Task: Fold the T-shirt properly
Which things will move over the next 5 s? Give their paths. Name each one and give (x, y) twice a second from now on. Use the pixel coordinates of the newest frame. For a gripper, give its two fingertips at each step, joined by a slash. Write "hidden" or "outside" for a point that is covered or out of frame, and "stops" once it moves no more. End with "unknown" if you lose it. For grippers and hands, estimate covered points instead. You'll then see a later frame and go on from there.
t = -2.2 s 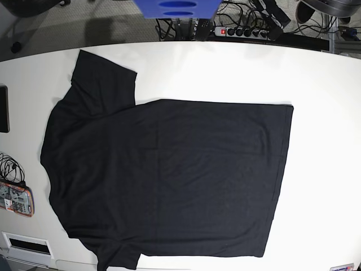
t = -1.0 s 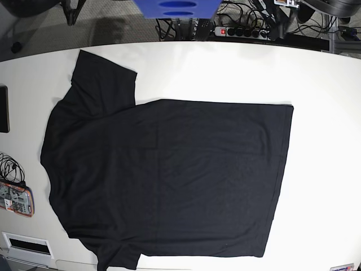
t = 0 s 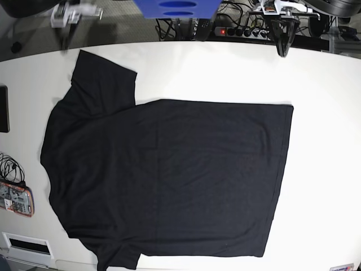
robot's left gripper: (281, 53)/(281, 53) (276, 67)/(275, 67) (279, 75)/(279, 75) (289, 78)/(275, 77) (290, 82)/(275, 80) (280, 85)/(267, 83) stops
robot's right gripper: (62, 52)/(61, 52) (82, 77)/(82, 77) (82, 85)/(82, 85) (85, 78)/(79, 80) (99, 77)/(93, 80) (105, 75)/(87, 84) (107, 67)/(91, 79) (109, 58)/(96, 71) (107, 62)/(96, 75) (100, 74)/(91, 88) (95, 73)/(95, 74)

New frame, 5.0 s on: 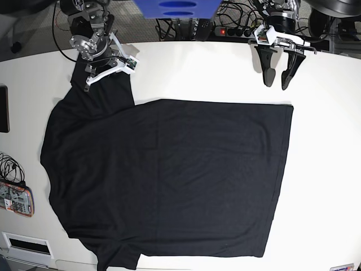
black T-shirt: (159, 172) (159, 172) (159, 172) (159, 172) (159, 172) (159, 172) (159, 172) (159, 174) (160, 179) (160, 186) (160, 193)
robot's left gripper: (281, 86)/(267, 84) (302, 107)/(291, 103) (287, 108)/(280, 100) (286, 92)/(282, 81) (280, 117)/(278, 106) (266, 109)/(266, 109) (277, 112)/(276, 111) (277, 115)/(277, 115) (278, 132)/(277, 131) (283, 170)/(282, 169) (284, 185)/(283, 184)
robot's right gripper: (95, 73)/(95, 74) (92, 72)/(92, 73) (94, 72)/(93, 72) (95, 71)/(94, 72) (95, 71)/(94, 72) (95, 71)/(94, 72) (98, 70)/(97, 71) (99, 87)/(99, 88) (75, 112)/(74, 112) (68, 163)/(67, 163) (70, 156)/(69, 156)

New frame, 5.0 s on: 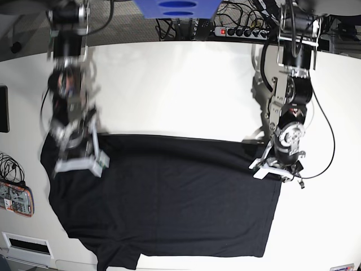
robot's left gripper: (284, 185)/(283, 184) (277, 199)/(276, 198) (279, 188)/(279, 187) (280, 189)/(280, 188) (280, 188)/(280, 187) (280, 188)/(280, 187) (280, 184)/(280, 184) (285, 199)/(280, 182) (292, 212)/(258, 204) (279, 187)/(246, 183) (276, 187)/(243, 179)
robot's right gripper: (70, 156)/(69, 156) (71, 165)/(71, 165) (82, 161)/(81, 161) (86, 176)/(86, 176) (86, 178)/(85, 179) (81, 191)/(66, 203) (85, 187)/(64, 204) (89, 195)/(66, 212) (98, 195)/(69, 197) (103, 182)/(76, 182) (105, 183)/(77, 184)

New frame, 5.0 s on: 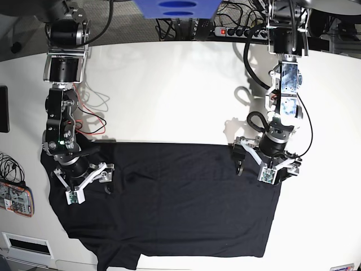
robot's left gripper: (276, 187)/(243, 179) (271, 182)/(238, 173) (257, 177)/(226, 163) (266, 184)/(235, 173) (214, 163)/(191, 135) (187, 159)/(167, 129) (184, 158)/(164, 127) (184, 159)/(164, 129) (181, 158)/(162, 127) (195, 157)/(182, 140) (260, 173)/(243, 162)
robot's right gripper: (105, 183)/(77, 184) (106, 184)/(78, 184) (116, 169)/(88, 172) (123, 171)/(94, 176) (156, 194)/(126, 198) (154, 231)/(119, 237) (159, 212)/(127, 221) (165, 209)/(133, 219) (170, 208)/(138, 219) (148, 218)/(115, 224) (119, 224)/(85, 225)

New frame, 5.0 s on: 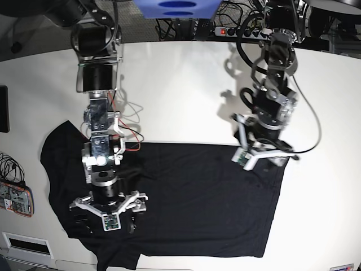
black T-shirt: (161, 196) (161, 196) (161, 196) (161, 196) (161, 195) (163, 193) (164, 191) (164, 190) (164, 188) (165, 180) (166, 177)
robot's left gripper: (260, 173)/(243, 162) (311, 176)/(293, 173) (292, 183)/(276, 180) (284, 172)/(268, 169) (281, 166)/(266, 162) (284, 150)/(269, 146) (286, 147)/(271, 143) (286, 147)/(271, 143) (284, 142)/(269, 137) (283, 130)/(268, 125) (285, 125)/(270, 120)
robot's right gripper: (119, 224)/(85, 225) (106, 195)/(77, 201) (95, 175)/(67, 179) (105, 156)/(78, 161) (104, 144)/(78, 144) (105, 137)/(79, 139) (96, 135)/(69, 139) (96, 171)/(68, 173) (98, 145)/(73, 144) (95, 128)/(69, 128) (95, 117)/(69, 117)

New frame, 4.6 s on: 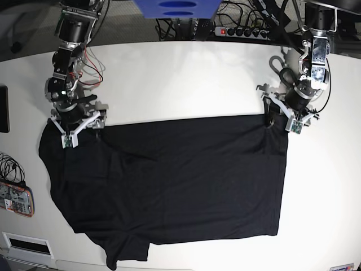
black T-shirt: (165, 179) (166, 176) (168, 175) (169, 174) (169, 174) (169, 174) (169, 174) (169, 174) (173, 174) (175, 172) (178, 163)
robot's left gripper: (284, 129)/(269, 123) (286, 123)/(271, 117) (287, 121)/(271, 115) (286, 121)/(270, 115) (283, 121)/(268, 115) (283, 121)/(268, 115) (283, 121)/(268, 115) (283, 121)/(268, 115) (283, 121)/(268, 115) (284, 118)/(268, 112) (298, 104)/(283, 97)
robot's right gripper: (95, 126)/(69, 126) (95, 116)/(69, 116) (93, 116)/(65, 118) (90, 164)/(63, 162) (103, 148)/(79, 146) (101, 147)/(76, 146) (99, 137)/(74, 137) (103, 133)/(78, 134) (123, 133)/(98, 141) (119, 128)/(94, 134) (108, 118)/(83, 123)

